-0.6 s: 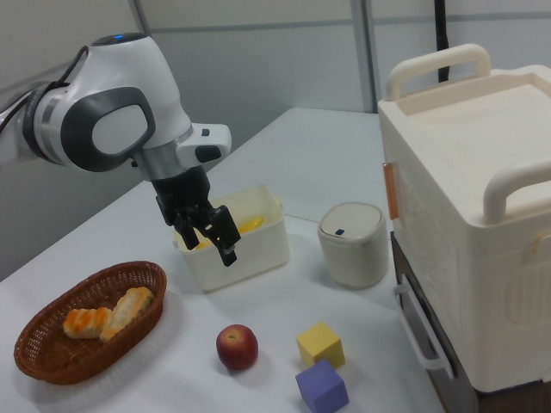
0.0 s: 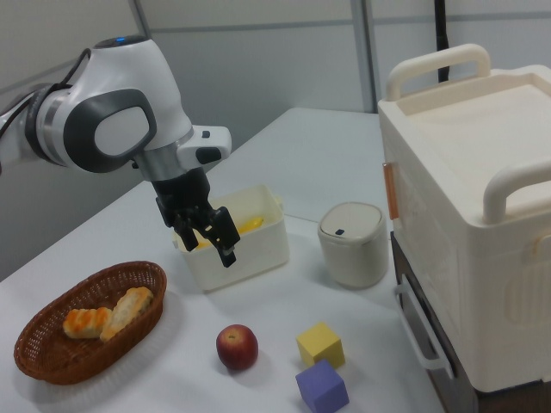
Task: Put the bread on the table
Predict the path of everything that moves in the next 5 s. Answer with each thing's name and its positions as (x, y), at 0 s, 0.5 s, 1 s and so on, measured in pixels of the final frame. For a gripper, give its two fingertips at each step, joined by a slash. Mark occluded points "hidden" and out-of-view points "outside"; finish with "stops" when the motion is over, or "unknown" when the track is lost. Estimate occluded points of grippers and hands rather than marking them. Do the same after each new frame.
long striped bread: (127, 314) (127, 314) (127, 314) (127, 314) (127, 314) (127, 314) (127, 315) (127, 311) (123, 297) (159, 299) (219, 311)
gripper: (231, 263)/(197, 249) (205, 255)/(170, 245) (166, 251)/(133, 245) (137, 266)/(106, 263) (138, 289)/(107, 286) (144, 301)/(119, 300) (144, 306)/(125, 307) (137, 302)/(126, 302) (129, 283)/(117, 283) (158, 273)/(147, 273) (221, 277)/(198, 275)

